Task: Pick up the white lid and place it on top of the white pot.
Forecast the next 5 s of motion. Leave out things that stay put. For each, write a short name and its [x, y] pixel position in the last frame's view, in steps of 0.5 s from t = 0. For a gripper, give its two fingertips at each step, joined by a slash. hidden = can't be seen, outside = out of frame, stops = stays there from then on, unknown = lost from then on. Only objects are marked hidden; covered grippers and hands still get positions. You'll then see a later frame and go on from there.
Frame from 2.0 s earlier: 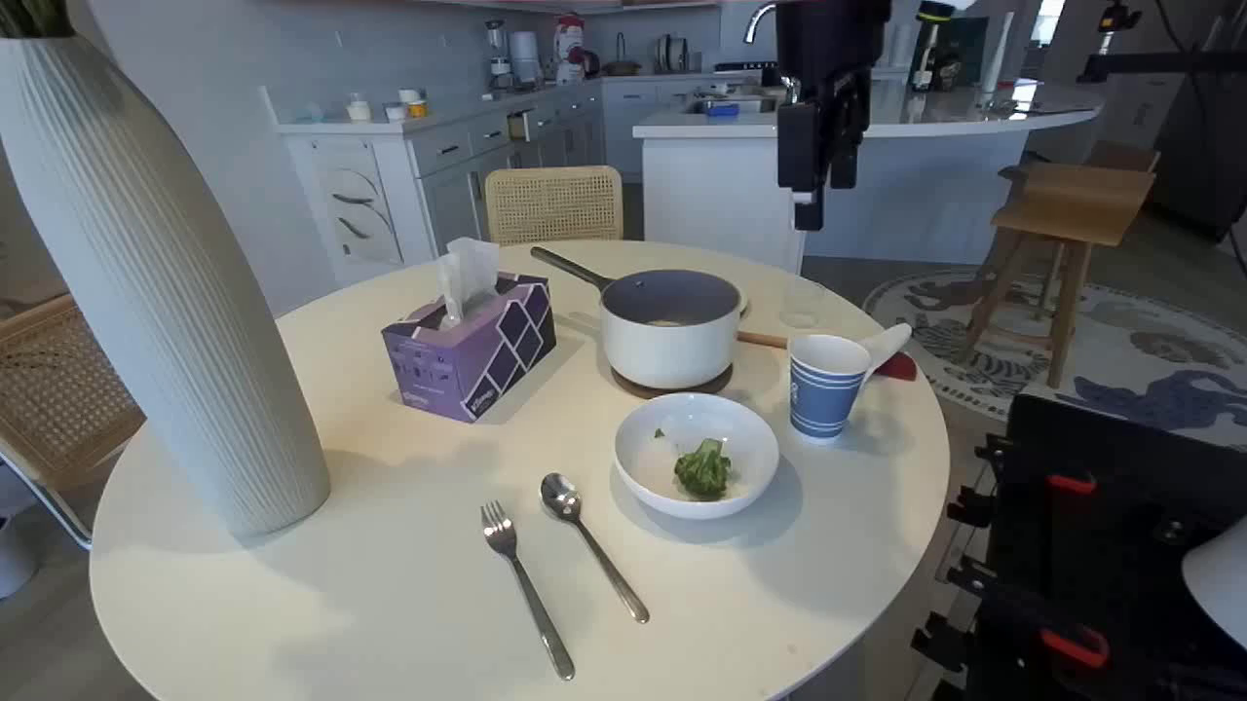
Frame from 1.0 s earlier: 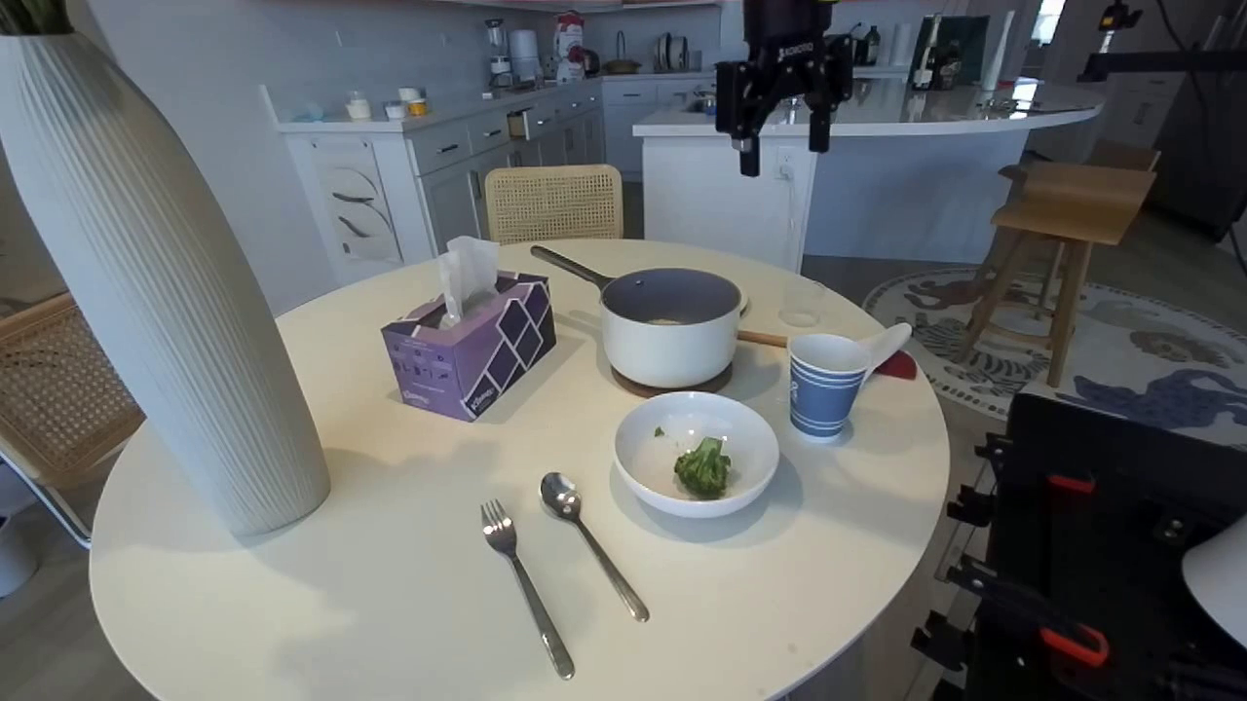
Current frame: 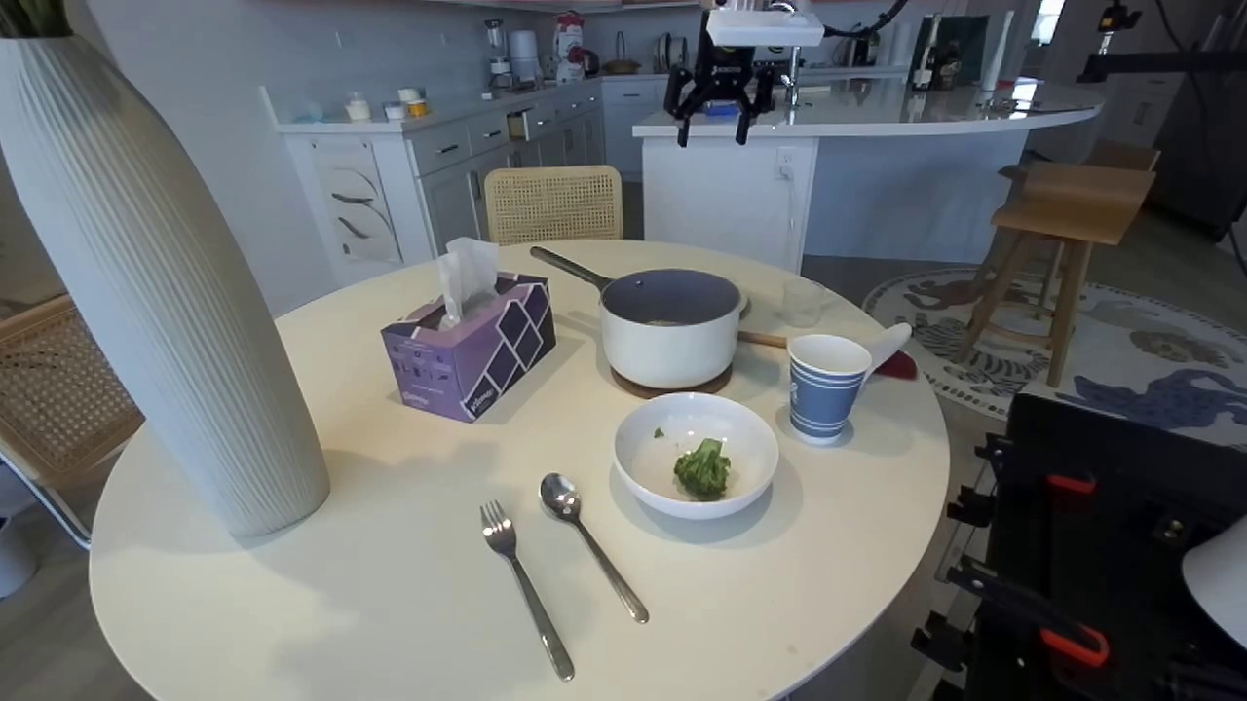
gripper: [738, 142]/[684, 144] [723, 174]/[677, 174] [711, 208]/[670, 210] [701, 237]/[660, 239] [706, 259]/[666, 263] [715, 271]/[676, 278] [719, 280]/[680, 288] [718, 282]/[680, 291] [712, 283]/[683, 291] [700, 289]/[690, 292] [700, 288]/[690, 291]

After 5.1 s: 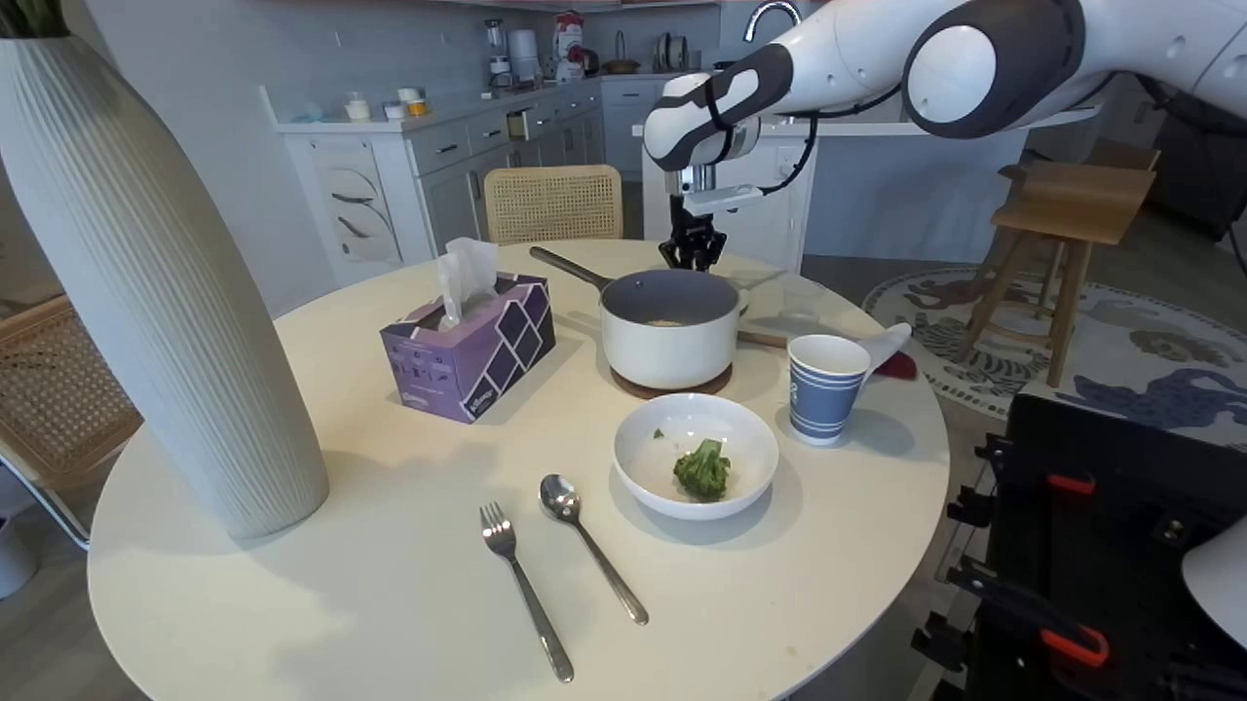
white lid with dark handle: [696, 298] [686, 271] [677, 241] [677, 218] [667, 204] [651, 195] [640, 187] [645, 181] [624, 204] [614, 233] [651, 255]
gripper: [700, 287]/[691, 290] [693, 263]/[683, 265] [679, 231]/[669, 234] [683, 208]/[671, 211] [677, 191]/[664, 193] [654, 186]/[639, 188] [647, 176]/[632, 178] [651, 173]/[635, 176] [630, 194]/[614, 196] [621, 223]/[605, 225] [658, 244]/[642, 246]

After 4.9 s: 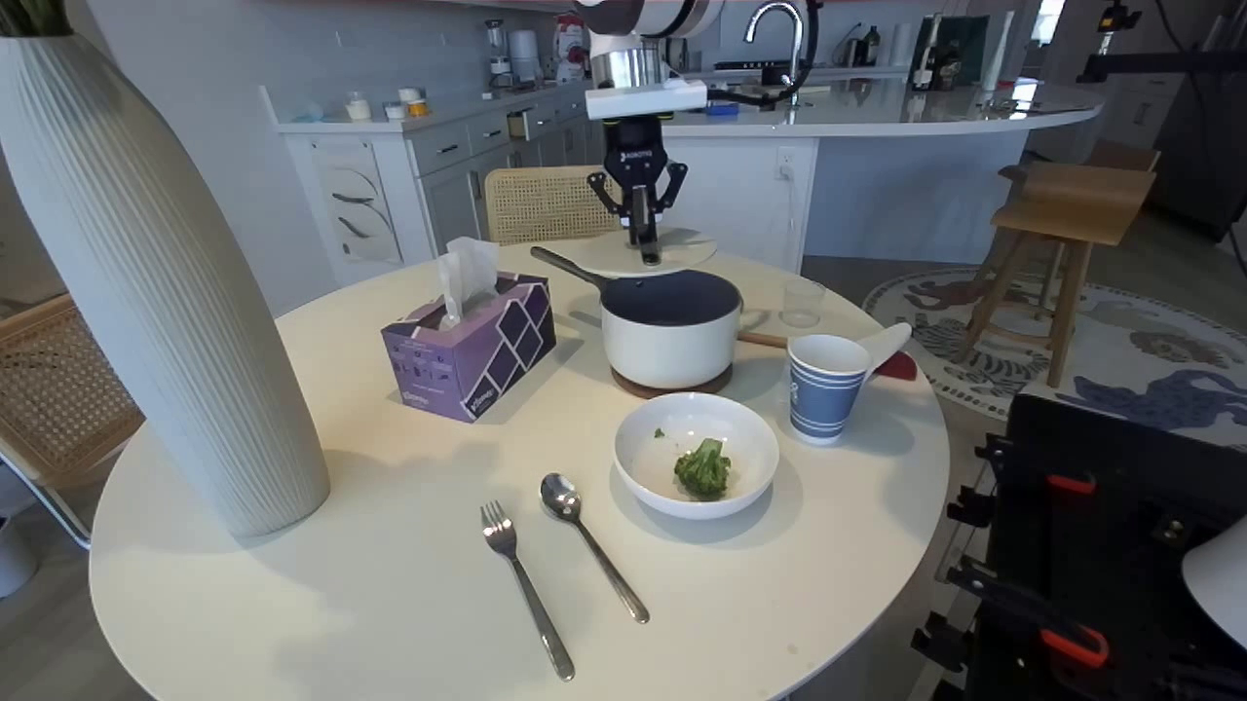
white lid with dark handle: [645, 251] [689, 280] [707, 308] [698, 305] [685, 298] [671, 292] [655, 290] [657, 292] [662, 292] stops
gripper: [651, 241]/[636, 243] [695, 267]/[679, 269] [716, 299]/[699, 300] [711, 295]/[693, 294] [698, 284]/[681, 283] [680, 284]/[664, 283] [661, 280]/[645, 279] [662, 282]/[646, 281] [668, 282]/[653, 282] [677, 282]/[661, 282] [679, 283]/[663, 284]

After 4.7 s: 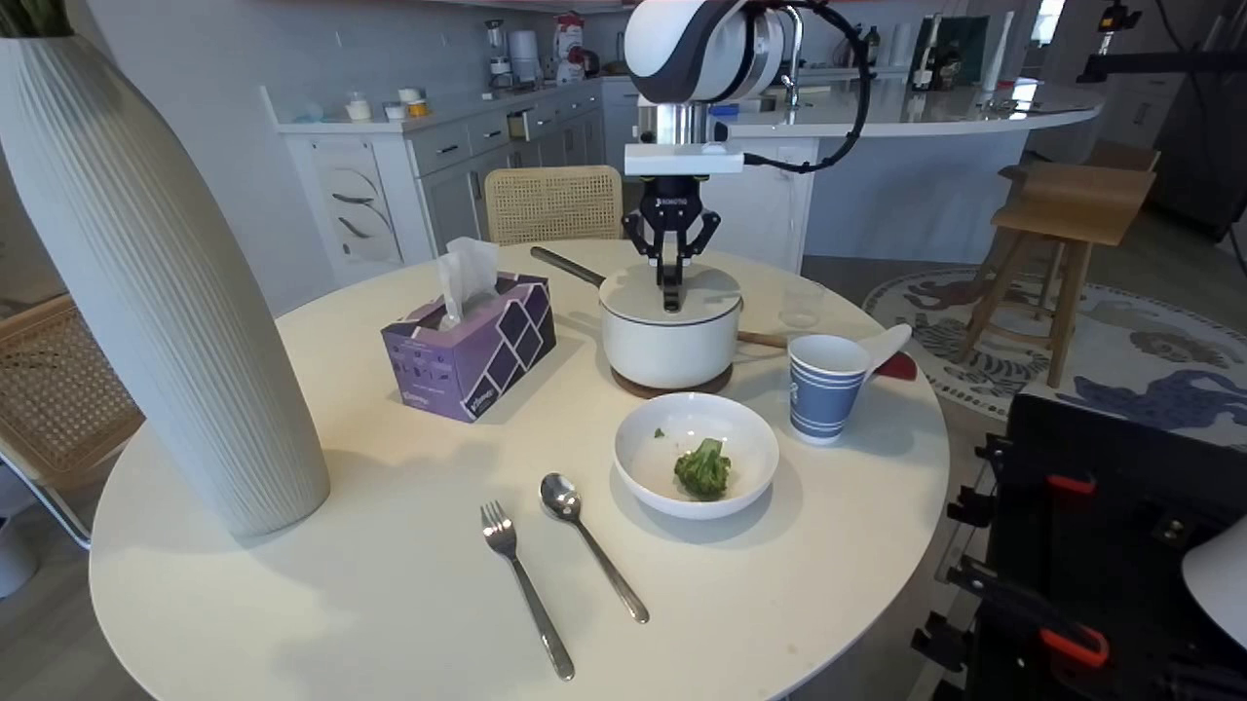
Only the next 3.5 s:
gripper: [677, 282]/[661, 282] [680, 284]/[664, 284] [679, 284]/[663, 285] [677, 285]/[661, 285] [677, 285]/[661, 285] [686, 279]/[640, 279] [712, 240]/[650, 248] [749, 134]/[682, 159]

